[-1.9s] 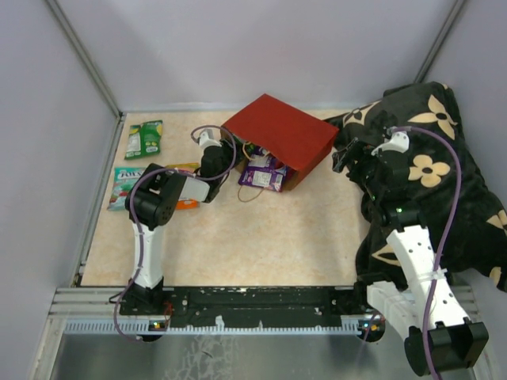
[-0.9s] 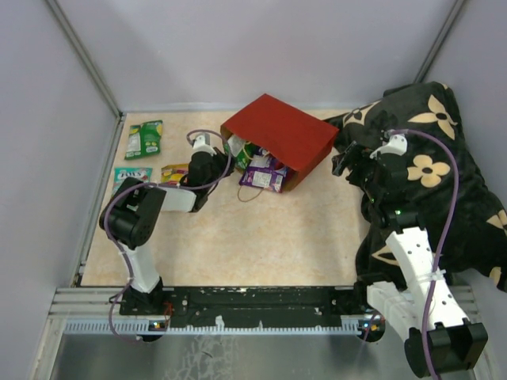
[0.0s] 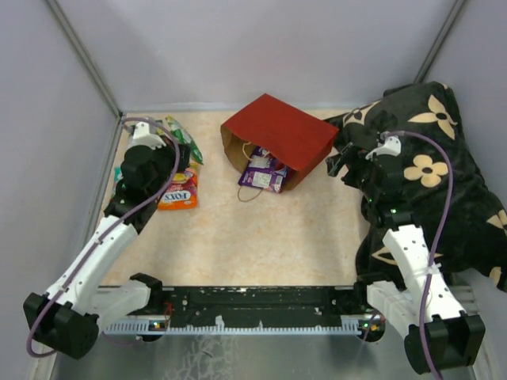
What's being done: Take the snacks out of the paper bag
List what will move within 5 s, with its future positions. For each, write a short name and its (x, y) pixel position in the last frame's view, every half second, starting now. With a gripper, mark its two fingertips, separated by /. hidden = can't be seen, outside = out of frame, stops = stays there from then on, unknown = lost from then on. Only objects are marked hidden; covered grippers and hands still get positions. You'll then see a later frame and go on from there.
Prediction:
green snack packet: (182, 140) (180, 138) (187, 138) (194, 138) (187, 136) (184, 135) stops
purple snack packet with white labels: (263, 173) (263, 173) (263, 173) (263, 173) (263, 173) (263, 173) (263, 173) (263, 173) (264, 173) (257, 173) (248, 175)
robot's left gripper: (189, 144)/(189, 144) (182, 128)/(182, 128) (188, 137)/(188, 137) (187, 149)/(187, 149) (177, 142)/(177, 142) (172, 146)/(180, 127) (203, 170)/(221, 167) (225, 192)/(244, 193) (229, 186)/(248, 186) (238, 181)/(249, 181) (242, 178)/(242, 178)
robot's right gripper: (329, 158)/(352, 167) (328, 159)/(351, 167) (323, 161)/(346, 169) (321, 161)/(344, 169) (321, 162)/(343, 169) (305, 170)/(331, 174) (308, 170)/(335, 175) stops

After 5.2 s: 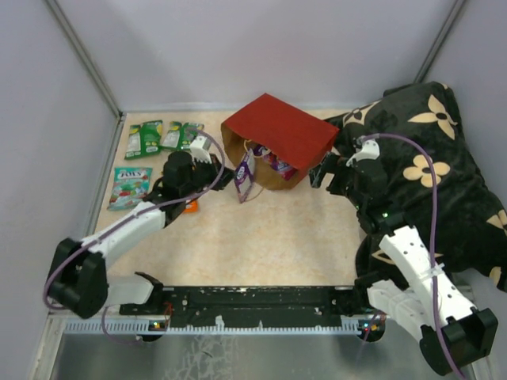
red paper bag: (279, 141) (279, 141) (279, 141) (279, 141) (279, 141) (279, 141) (279, 141) (279, 141) (279, 141) (288, 147) (301, 156)
purple snack packet with white labels: (245, 175) (244, 199) (239, 217) (236, 222) stops
purple Fox's candy packet: (276, 160) (276, 160) (276, 160) (276, 160) (276, 160) (276, 160) (276, 160) hidden hidden hidden (304, 167)
robot's left gripper: (236, 172)/(236, 172) (225, 191)/(225, 191) (224, 212)/(224, 212) (207, 218)/(207, 218) (206, 210)/(207, 210) (196, 200)/(219, 194) (196, 195)/(219, 191) (193, 196)/(217, 193) (200, 207)/(222, 204) (211, 214)/(234, 213) (218, 210)/(242, 212)
robot's right gripper: (310, 170)/(337, 175) (315, 172)/(341, 177) (314, 171)/(341, 177) (308, 174)/(335, 179) (303, 174)/(332, 178) (305, 168)/(332, 174) (288, 169)/(317, 166) (241, 163)/(262, 147) (252, 166)/(252, 165) (299, 135)/(300, 135) (330, 138)/(330, 138)

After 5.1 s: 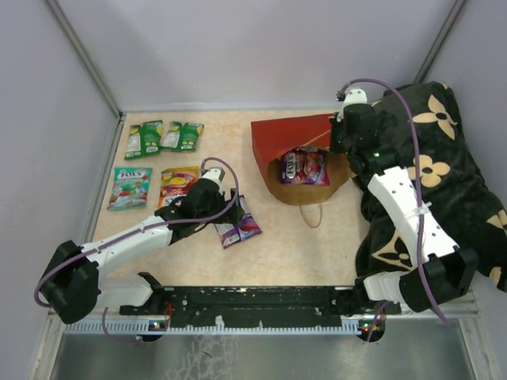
purple snack packet with white labels: (234, 221) (234, 221) (234, 221) (231, 207) (226, 186) (226, 166) (227, 154) (231, 150) stops
robot's left gripper: (219, 210)/(243, 212) (219, 216)/(244, 218) (217, 241)/(244, 242) (214, 226)/(240, 224) (215, 197)/(240, 199) (207, 172)/(230, 177) (215, 161)/(233, 173) (223, 161)/(238, 177) (236, 145)/(248, 153) (239, 168)/(247, 174) (235, 168)/(243, 174)
robot's right gripper: (334, 137)/(335, 136) (324, 154)/(352, 160) (343, 161)/(369, 173) (342, 173)/(370, 184) (342, 178)/(369, 188) (340, 180)/(368, 190) (340, 180)/(368, 190) (338, 180)/(366, 190) (337, 180)/(365, 190) stops

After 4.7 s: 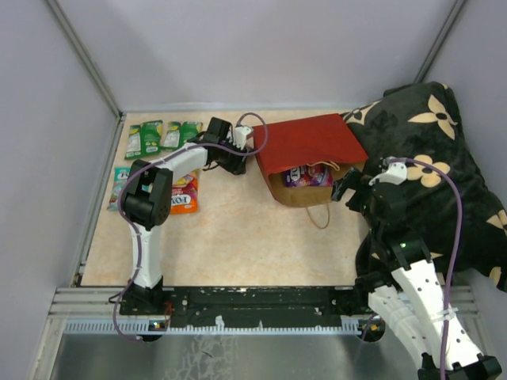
robot's left gripper: (238, 167)/(245, 172) (229, 168)/(240, 174) (221, 164)/(233, 171) (208, 163)/(222, 168) (209, 167)/(228, 174) (203, 186)/(226, 191) (208, 192)/(229, 195) (207, 190)/(228, 194) (220, 197)/(237, 199) stops
robot's right gripper: (335, 181)/(363, 190) (333, 182)/(361, 189) (331, 181)/(359, 189) (329, 181)/(356, 188) (327, 182)/(354, 189) (313, 204)/(339, 205) (293, 213)/(316, 215) (301, 194)/(310, 207) (313, 188)/(317, 205) (312, 181)/(314, 194) (312, 176)/(313, 185)

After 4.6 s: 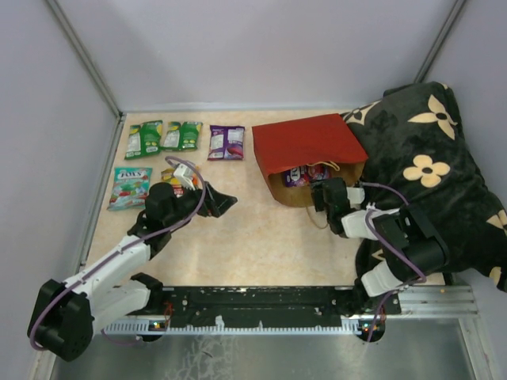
purple Fox's candy packet: (307, 172) (307, 172) (311, 182) (296, 215) (242, 263) (242, 219) (223, 202) (225, 191) (220, 191) stops
robot's left gripper: (220, 195)/(236, 199) (217, 196)/(235, 200) (216, 199)/(233, 203) (212, 187)/(232, 190) (191, 154)/(214, 155) (175, 153)/(198, 152) (173, 154)/(195, 152) (175, 155)/(197, 154) (176, 157)/(198, 156) (172, 155)/(194, 155) (179, 162)/(200, 161)
robot's right gripper: (312, 181)/(314, 192) (311, 177)/(312, 183) (317, 178)/(318, 179) (319, 218)/(319, 218) (258, 253)/(258, 253) (236, 206)/(236, 206) (225, 186)/(225, 186) (238, 189)/(238, 189) (224, 185)/(242, 185) (223, 180)/(250, 175) (299, 201)/(310, 210)

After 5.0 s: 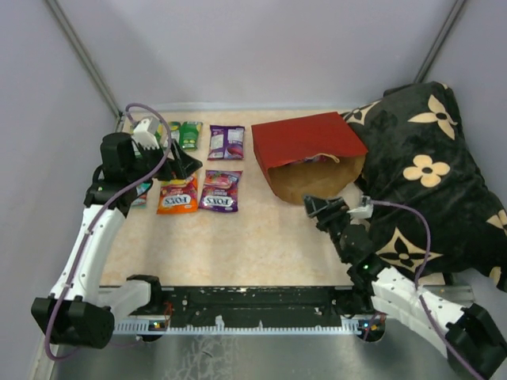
yellow M&M's packet: hidden hidden hidden hidden hidden hidden (294, 178) (252, 196) (217, 213) (230, 227) (227, 230)
robot's left gripper: (180, 163)/(200, 163) (182, 166)/(201, 166) (180, 168)/(200, 169) (179, 169)/(200, 170) (179, 170)/(200, 171) (178, 171)/(199, 172) (178, 171)/(200, 171) (176, 165)/(197, 166) (170, 158)/(193, 158) stops
robot's right gripper: (304, 196)/(313, 205) (291, 170)/(295, 181) (283, 159)/(287, 169) (279, 155)/(285, 165) (281, 161)/(281, 161) (287, 161)/(287, 162) (301, 176)/(302, 176) (289, 201)/(289, 201) (211, 214)/(211, 214) (251, 239)/(251, 239) (239, 229)/(239, 229)

